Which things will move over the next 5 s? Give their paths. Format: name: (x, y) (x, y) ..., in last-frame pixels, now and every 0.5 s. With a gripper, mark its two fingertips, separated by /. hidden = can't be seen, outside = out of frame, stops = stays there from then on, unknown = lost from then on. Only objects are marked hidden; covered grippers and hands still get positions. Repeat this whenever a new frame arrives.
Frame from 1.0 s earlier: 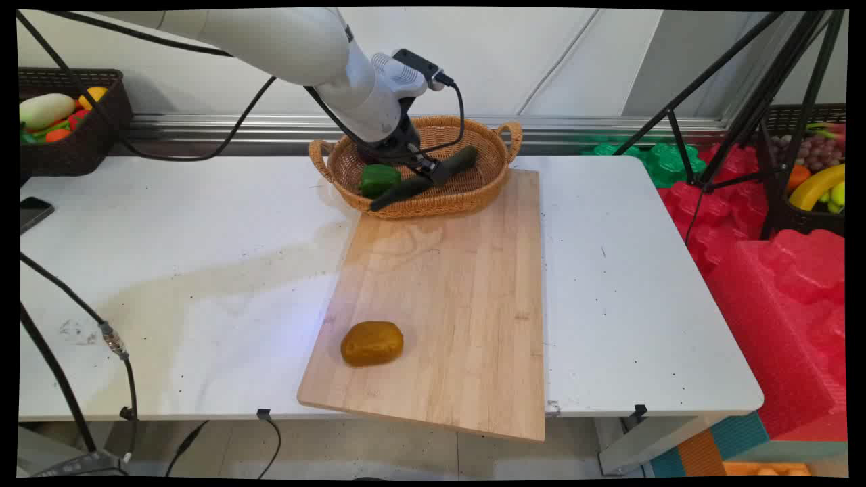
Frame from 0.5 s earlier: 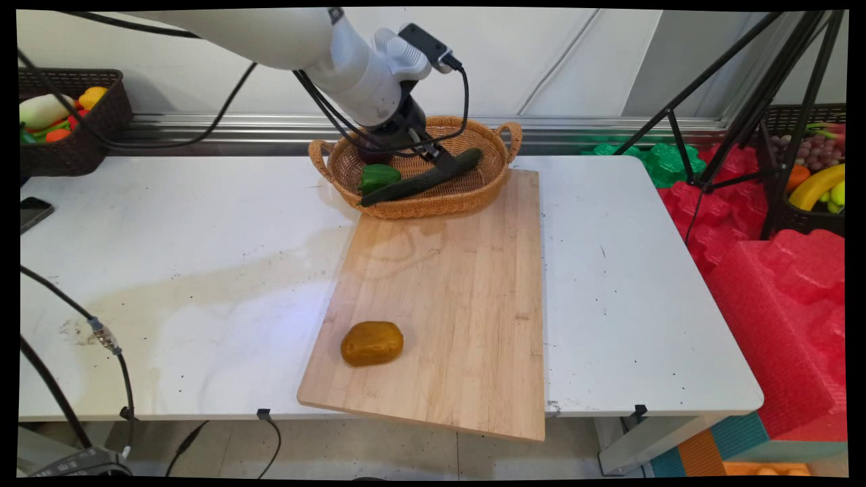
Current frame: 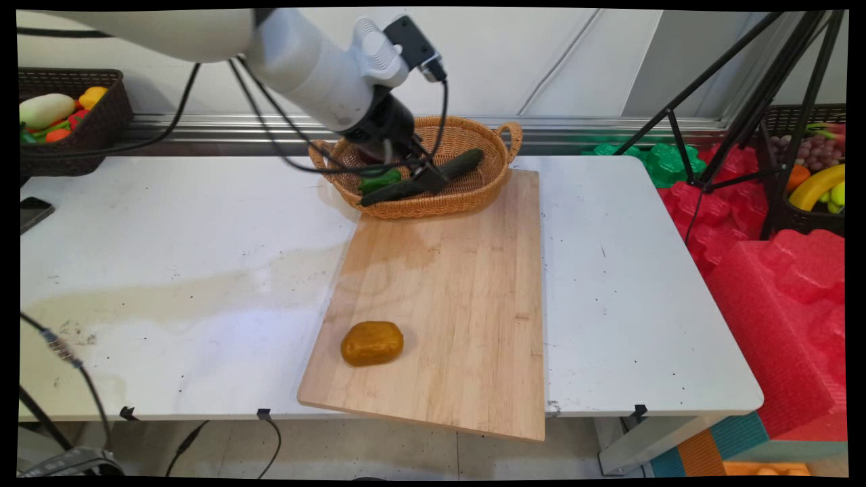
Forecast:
yellow-brown potato: (372, 344) (372, 344) (372, 344) (372, 344) (372, 344) (372, 344) (374, 340) (394, 297) (422, 189) (419, 118) (412, 98)
robot gripper: (444, 187)/(410, 156) (407, 251)/(387, 192) (367, 312)/(365, 250) (365, 343)/(366, 280) (371, 358)/(372, 297) (377, 364)/(378, 311) (382, 360)/(380, 318) (402, 318)/(397, 278) (432, 210)/(415, 172) (431, 134)/(413, 104) (425, 108)/(408, 87)

